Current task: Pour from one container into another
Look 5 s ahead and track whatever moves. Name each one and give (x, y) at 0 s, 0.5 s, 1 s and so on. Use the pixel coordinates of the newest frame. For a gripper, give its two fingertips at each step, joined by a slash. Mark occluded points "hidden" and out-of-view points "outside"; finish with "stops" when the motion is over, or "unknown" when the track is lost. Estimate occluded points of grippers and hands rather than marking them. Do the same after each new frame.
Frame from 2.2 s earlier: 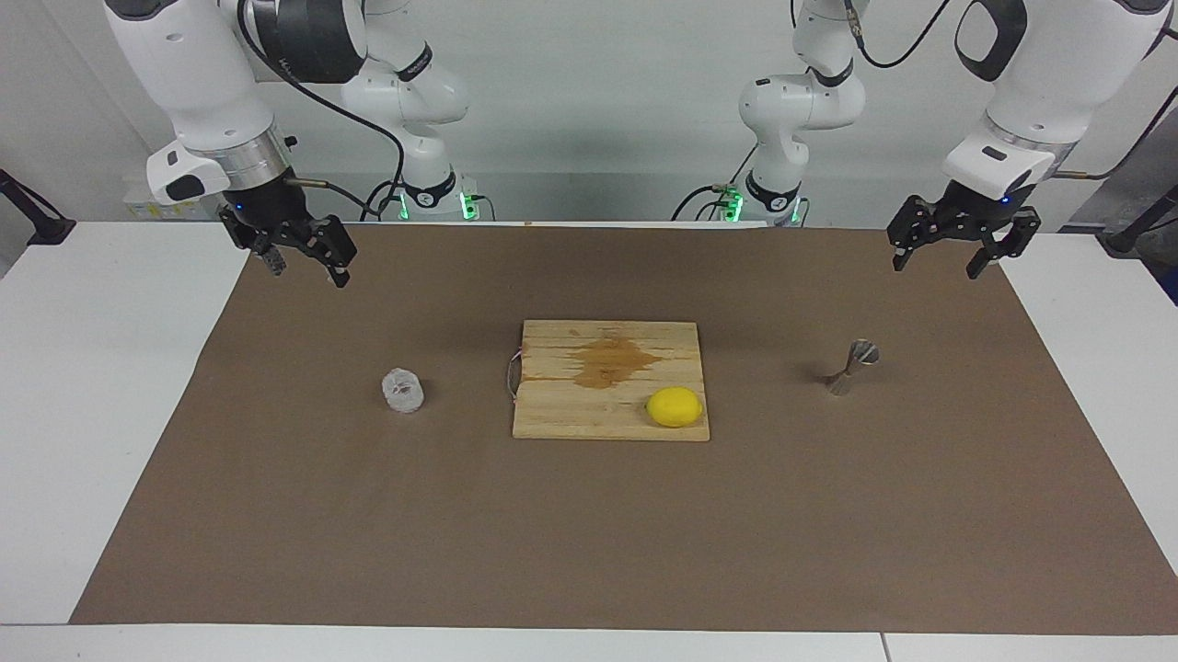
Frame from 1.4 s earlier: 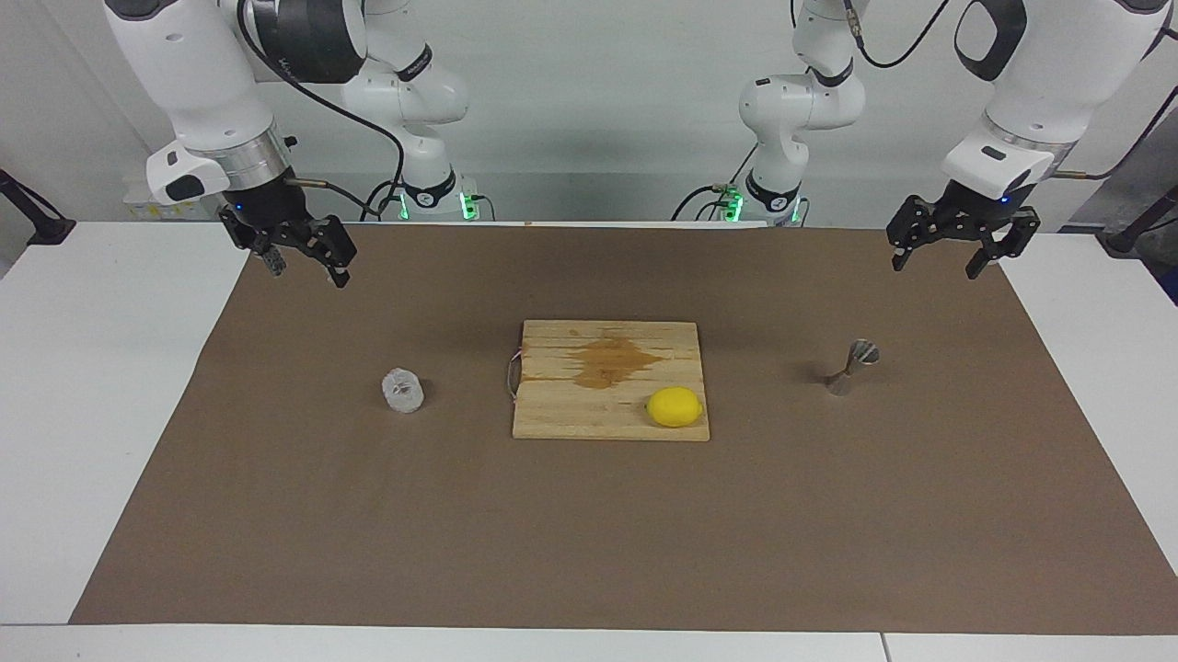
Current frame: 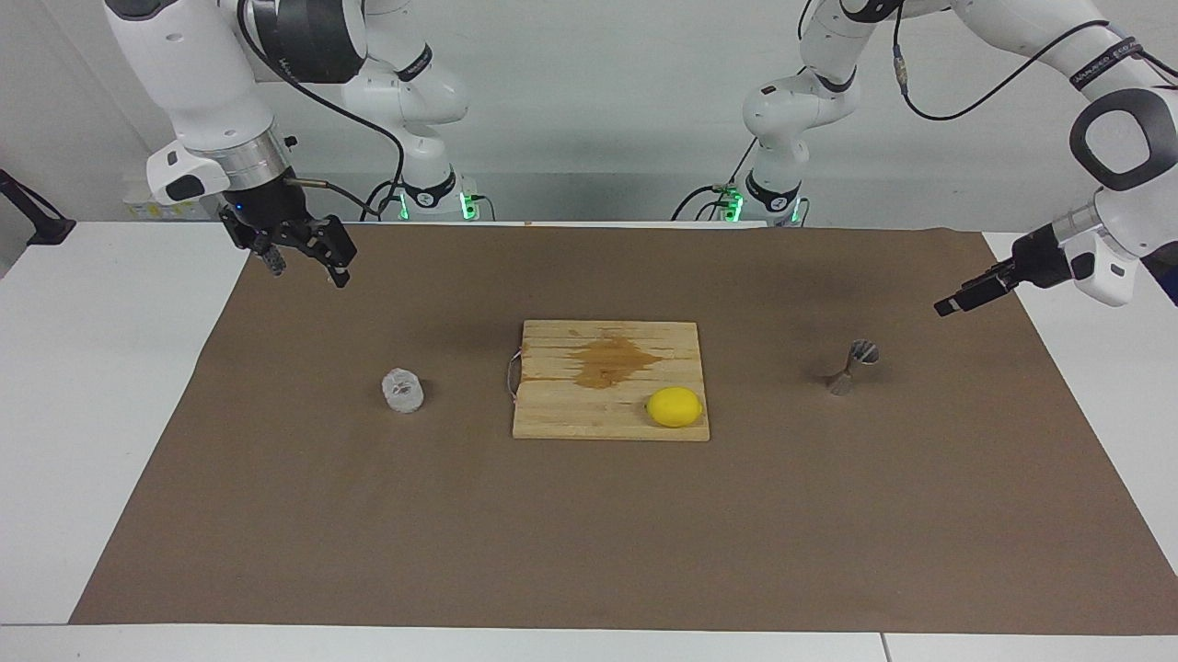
robot's left gripper: (941, 310)/(966, 291) (951, 336)/(949, 301) (936, 371)/(923, 328) (910, 384)/(895, 340) (888, 382)/(874, 338) (879, 382)/(864, 340) (874, 383)/(858, 341) (874, 383)/(858, 342) (870, 382)/(854, 341) (864, 379)/(851, 345) (861, 377)/(850, 348)

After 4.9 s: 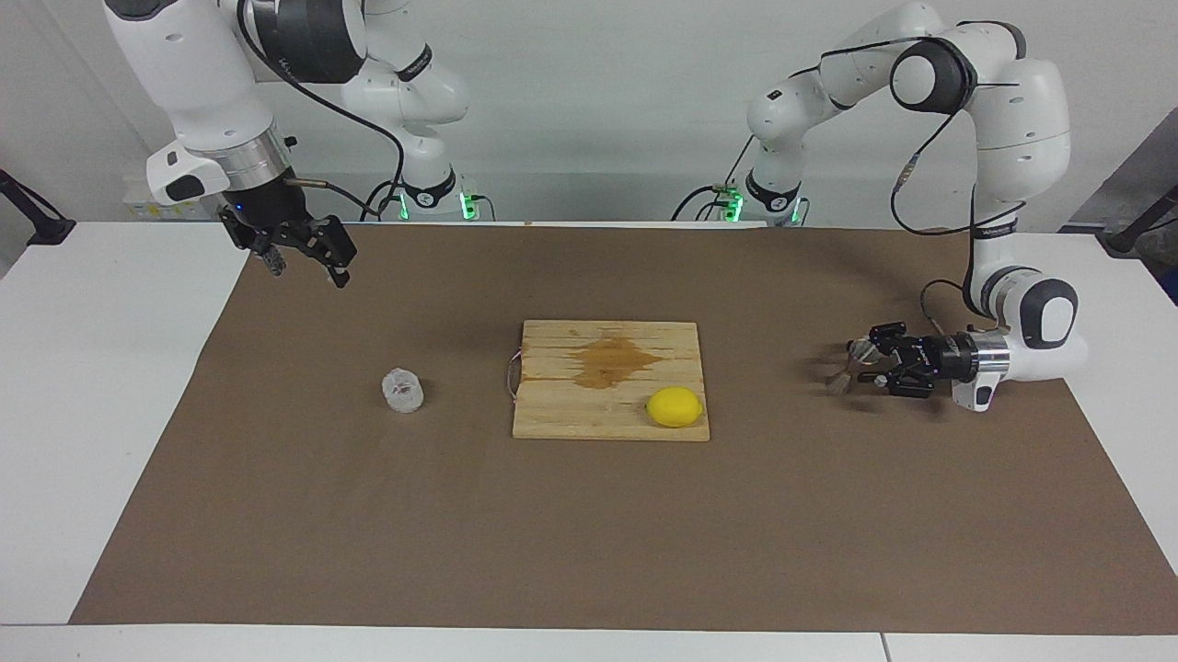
metal jigger: (852, 366) (852, 368) (854, 371) (856, 373) (837, 365) (775, 359) (715, 352) (651, 345) (631, 344) (625, 345) (612, 341)
robot's left gripper: (862, 377)/(850, 348) (858, 373)/(850, 352) (859, 373)/(851, 354) (863, 376)/(854, 356) (848, 366)/(839, 345) (781, 360)/(772, 339) (716, 354)/(708, 332) (651, 349)/(642, 329) (628, 346)/(619, 329) (626, 349)/(616, 332) (608, 344)/(601, 327)

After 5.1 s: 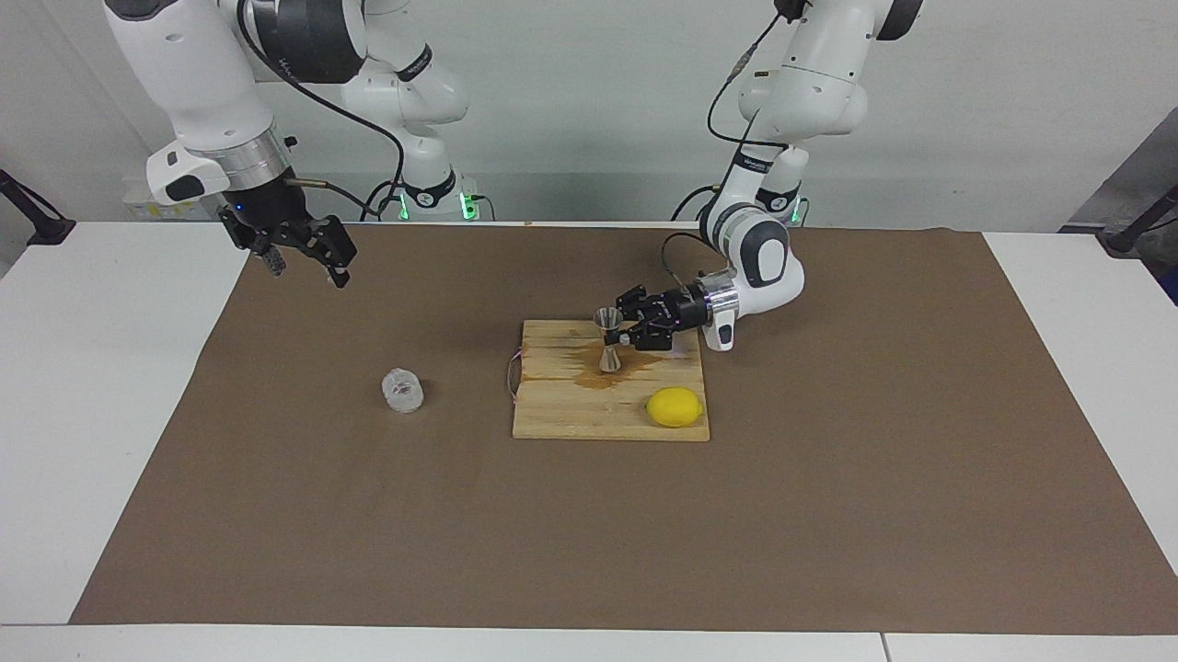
robot's left gripper: (606, 343)/(598, 326) (601, 342)/(593, 326) (601, 344)/(593, 327) (607, 352)/(595, 324) (622, 361)/(603, 325) (639, 356)/(620, 318) (672, 347)/(658, 307) (723, 340)/(716, 301) (785, 322)/(789, 286) (846, 307)/(858, 276) (912, 297)/(940, 275)
robot's right gripper: (282, 271)/(342, 283) (282, 271)/(342, 283) (282, 271)/(342, 283) (282, 271)/(342, 283) (282, 271)/(342, 283) (282, 271)/(342, 283) (278, 271)/(337, 283) (284, 277)/(347, 282) (295, 296)/(360, 283) (317, 337)/(372, 307) (337, 373)/(375, 332)

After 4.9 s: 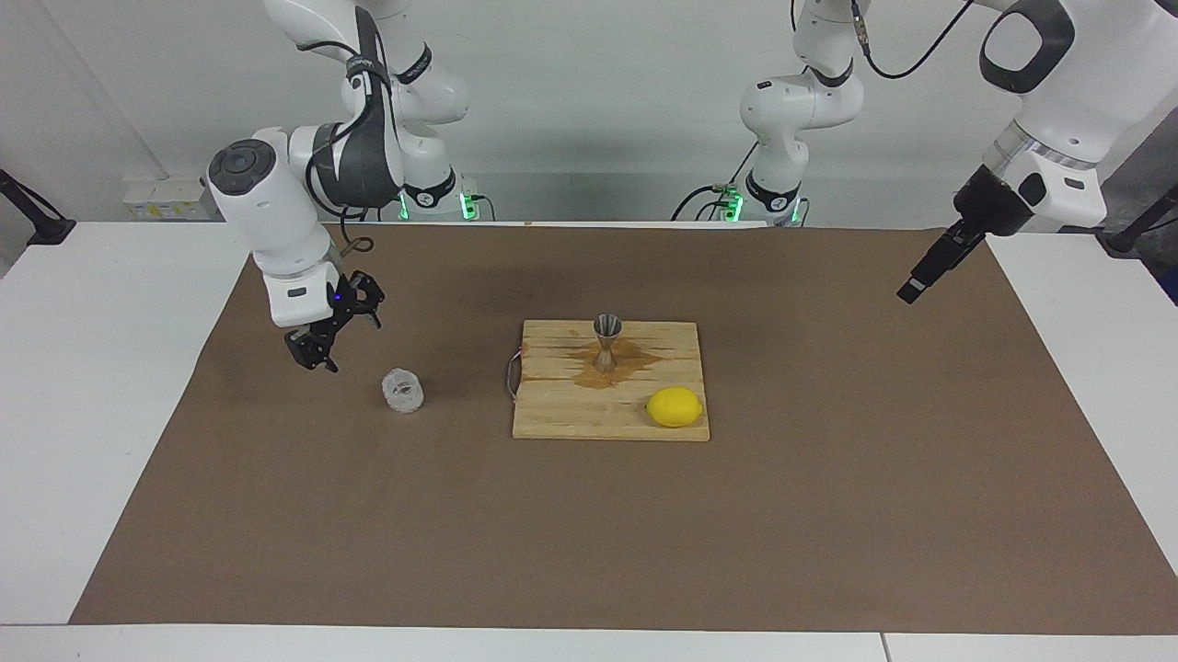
small clear glass: (403, 390) (403, 390) (403, 390) (403, 390) (404, 390) (406, 390) (415, 389) (438, 383) (472, 371) (509, 357) (536, 336)
robot's left gripper: (909, 297)/(933, 273) (958, 292)/(1006, 281) (943, 261)/(1008, 263) (903, 258)/(969, 262) stops
robot's right gripper: (334, 368)/(374, 328) (369, 400)/(392, 356) (391, 404)/(410, 362) (397, 416)/(412, 374) (399, 416)/(413, 377) (403, 411)/(412, 387) (409, 413)/(418, 389) (433, 405)/(441, 380) (479, 396)/(488, 372) (504, 381)/(513, 356) (524, 360)/(532, 335)

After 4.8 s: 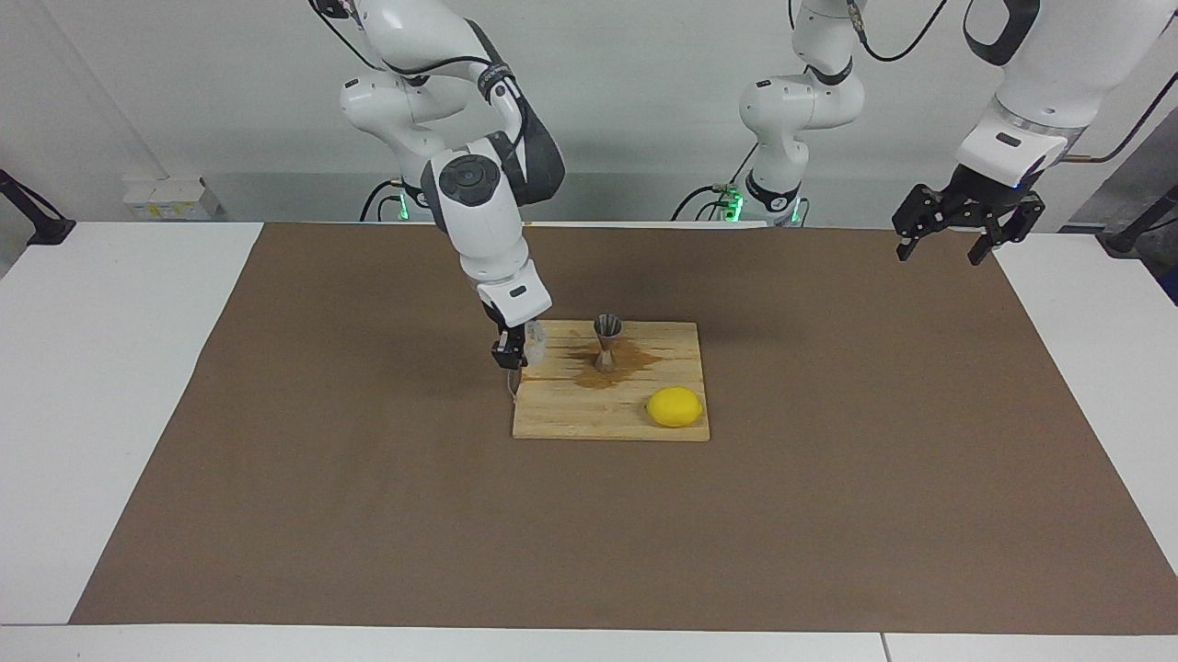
small clear glass: (528, 342) (548, 326) (564, 324) (575, 322) (578, 321) (579, 320) (580, 320) (579, 320) (577, 317) (581, 310) (585, 307)
robot's right gripper: (521, 366)/(530, 341) (535, 348)/(543, 324) (545, 344)/(552, 320) (565, 346)/(569, 323) (568, 344)/(570, 321) (572, 343)/(571, 322) (574, 346)/(571, 326) (577, 344)/(571, 324) (571, 343)/(563, 324) (578, 337)/(567, 319) (581, 334)/(569, 317)

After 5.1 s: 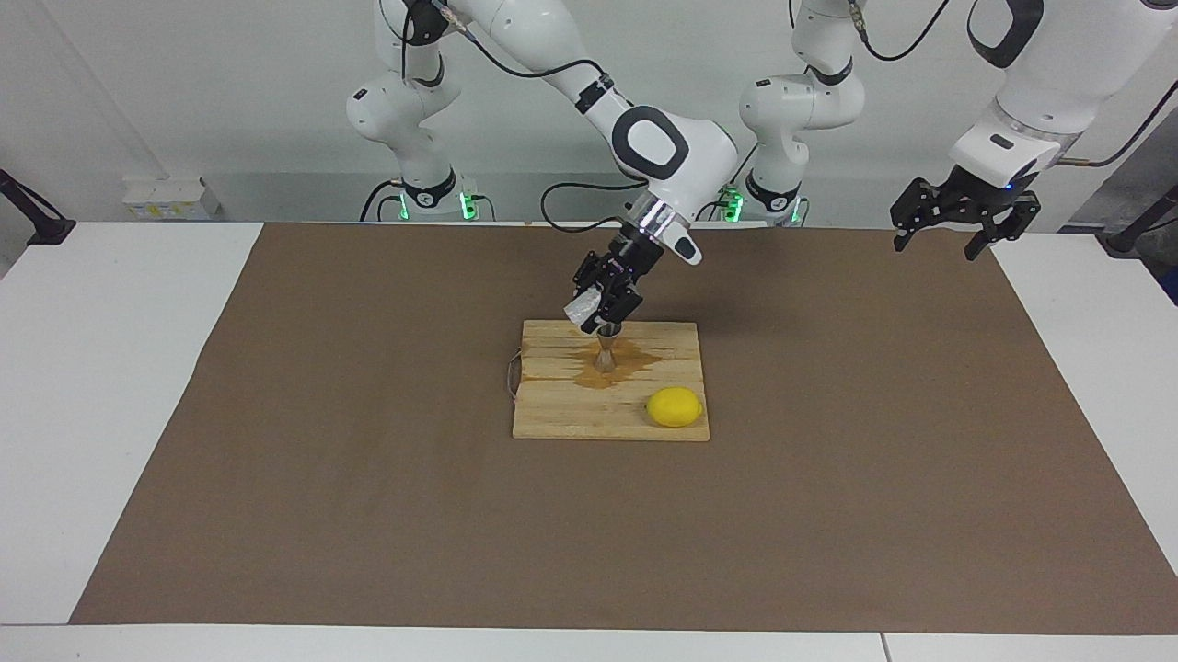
small clear glass: (585, 307) (587, 307) (585, 307) (583, 306) (580, 305) (573, 308) (568, 311) (551, 317) (506, 329) (459, 349) (419, 365)
robot's right gripper: (583, 333)/(570, 316) (586, 331)/(573, 316) (584, 331)/(570, 317) (583, 331)/(570, 316) (580, 331)/(568, 317) (569, 331)/(560, 316) (570, 335)/(564, 319) (549, 336)/(549, 318) (504, 346)/(511, 323) (451, 365)/(460, 339) (414, 384)/(420, 359)

